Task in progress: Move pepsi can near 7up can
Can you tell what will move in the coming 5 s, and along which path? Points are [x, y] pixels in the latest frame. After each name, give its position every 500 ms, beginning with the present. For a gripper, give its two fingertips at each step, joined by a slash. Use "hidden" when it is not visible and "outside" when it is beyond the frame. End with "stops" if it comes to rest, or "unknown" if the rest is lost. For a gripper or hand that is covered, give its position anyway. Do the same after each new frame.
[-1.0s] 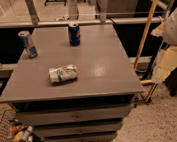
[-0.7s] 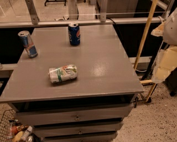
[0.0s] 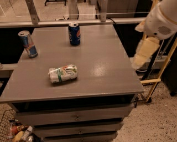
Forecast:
robot gripper with yellow fingers: [135, 67]/[136, 29] [123, 62]/[129, 28] [114, 57]/[123, 27] [106, 53]/[116, 26] [98, 49]/[110, 25] [87, 43]/[100, 23] [76, 36]/[91, 22] [69, 34]/[84, 20] [64, 34]/[76, 21] [65, 34]/[71, 25] [70, 34]/[72, 27]

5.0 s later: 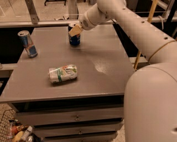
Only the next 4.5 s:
blue pepsi can: [74, 34] [73, 33] [71, 38] [74, 49] [75, 53] [75, 55] [75, 57] [75, 57] [78, 56] [78, 57]
robot gripper with yellow fingers: [70, 34]/[72, 27] [70, 33]/[73, 26] [70, 40]/[71, 31] [74, 51]/[72, 41] [75, 55]/[73, 45] [75, 57]/[73, 47] [76, 59]/[73, 49] [76, 61]/[71, 47] [78, 65]/[69, 42] [87, 68]/[77, 37]

